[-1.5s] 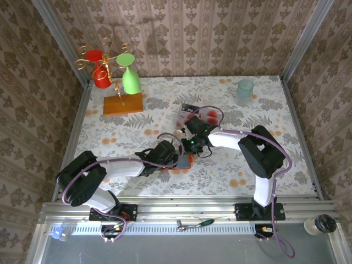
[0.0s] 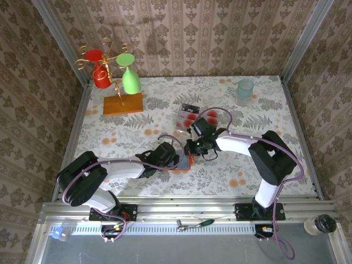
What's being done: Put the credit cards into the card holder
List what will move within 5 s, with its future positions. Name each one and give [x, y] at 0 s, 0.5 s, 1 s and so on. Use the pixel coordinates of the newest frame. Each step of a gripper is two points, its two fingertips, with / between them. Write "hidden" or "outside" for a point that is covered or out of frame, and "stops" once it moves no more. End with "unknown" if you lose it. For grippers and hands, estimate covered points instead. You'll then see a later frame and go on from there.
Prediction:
robot's left gripper: [164, 155]/[176, 158] [164, 156]/[175, 158] [164, 156]/[174, 158] [165, 156]/[173, 157] [165, 156]/[173, 157] [162, 156]/[172, 158] [150, 154]/[163, 156] [139, 155]/[152, 155] [141, 157]/[154, 157] [152, 150]/[165, 152] [154, 151]/[168, 153]
robot's right gripper: [185, 153]/[186, 153] [182, 154]/[182, 154] [180, 154]/[180, 154] [178, 152]/[183, 152] [178, 154]/[184, 155] [177, 156]/[182, 156] [167, 154]/[174, 155] [160, 159]/[167, 159] [163, 152]/[169, 152] [189, 152]/[198, 151] [193, 158]/[196, 157]

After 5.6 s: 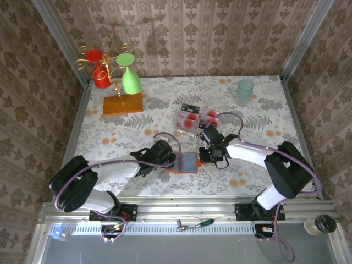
red and white credit card: hidden hidden hidden hidden [203, 136] [197, 143] [191, 150] [185, 155] [180, 155] [181, 154] [183, 154]
robot's left gripper: [157, 154]/[171, 157] [156, 153]/[172, 156] [156, 149]/[175, 152] [156, 148]/[175, 152] [156, 149]/[175, 153] [156, 149]/[175, 152] [154, 149]/[172, 152] [150, 153]/[169, 156] [150, 154]/[168, 157] [150, 156]/[168, 160] [149, 158]/[168, 162]
robot's right gripper: [202, 159]/[204, 159] [202, 134]/[210, 133] [204, 130]/[210, 127] [205, 133]/[210, 130] [206, 132]/[206, 131] [199, 133]/[199, 133] [196, 133]/[196, 133] [186, 153]/[187, 153] [182, 153]/[182, 153] [181, 153]/[181, 153] [186, 154]/[187, 154]

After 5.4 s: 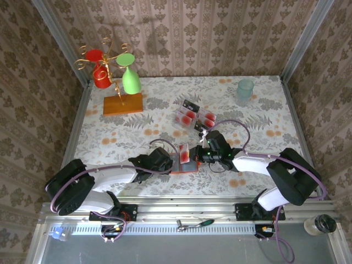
red and white credit card: [184, 154] [183, 154] [182, 157] [183, 161] [183, 162] [182, 162] [180, 162] [177, 162] [177, 162] [174, 163] [172, 163]
robot's right gripper: [188, 154]/[189, 154] [187, 154]/[188, 154] [186, 157]/[187, 157] [188, 162]/[188, 162] [188, 164]/[188, 164] [188, 164]/[188, 164] [185, 163]/[185, 163] [182, 162]/[187, 162] [184, 161]/[184, 161] [180, 163]/[180, 163] [177, 163]/[177, 163]

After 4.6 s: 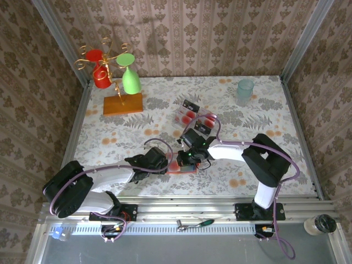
robot's left gripper: [144, 161]/[162, 163] [143, 160]/[162, 163] [140, 160]/[159, 162] [142, 160]/[161, 161] [140, 158]/[159, 160] [139, 151]/[159, 152] [155, 151]/[175, 154] [159, 152]/[178, 156] [160, 154]/[179, 158] stops
robot's right gripper: [179, 163]/[179, 163] [177, 163]/[177, 163] [179, 160]/[179, 160] [178, 162]/[179, 162] [178, 157]/[180, 157] [189, 154]/[196, 152] [195, 153]/[200, 153] [193, 154]/[194, 154] [189, 155]/[190, 155] [188, 158]/[189, 157] [186, 157]/[186, 157]

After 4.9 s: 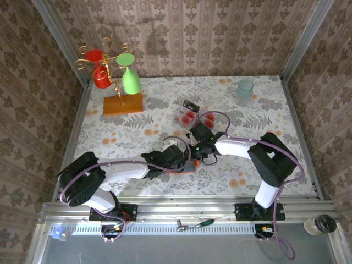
robot's left gripper: [162, 156]/[180, 160] [162, 156]/[181, 160] [162, 156]/[181, 161] [162, 156]/[180, 161] [163, 158]/[178, 162] [163, 158]/[178, 162] [163, 158]/[178, 162] [158, 155]/[175, 159] [140, 155]/[157, 156] [136, 157]/[154, 157] [136, 157]/[155, 157]
robot's right gripper: [186, 157]/[186, 157] [189, 152]/[189, 152] [188, 156]/[188, 156] [184, 156]/[185, 156] [183, 156]/[186, 156] [183, 156]/[188, 156] [181, 156]/[187, 156] [178, 156]/[184, 156] [165, 155]/[172, 155] [164, 157]/[171, 157] [165, 147]/[172, 148]

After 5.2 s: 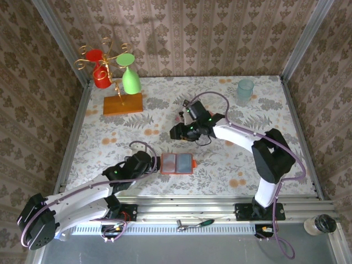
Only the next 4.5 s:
black VIP credit card: hidden hidden [202, 127] [200, 127] [198, 126] [192, 136] [185, 149] [180, 154] [178, 155] [179, 157]
robot's left gripper: [137, 157]/[156, 158] [139, 158]/[158, 159] [141, 158]/[159, 159] [141, 158]/[160, 159] [141, 158]/[160, 159] [142, 156]/[161, 157] [145, 156]/[164, 160] [145, 157]/[164, 161] [143, 159]/[162, 163] [143, 160]/[162, 164]
robot's right gripper: [171, 137]/[178, 138] [195, 121]/[201, 120] [203, 125]/[207, 123] [203, 125]/[205, 124] [199, 126]/[199, 126] [192, 131]/[192, 131] [188, 150]/[189, 150] [183, 154]/[184, 154] stops

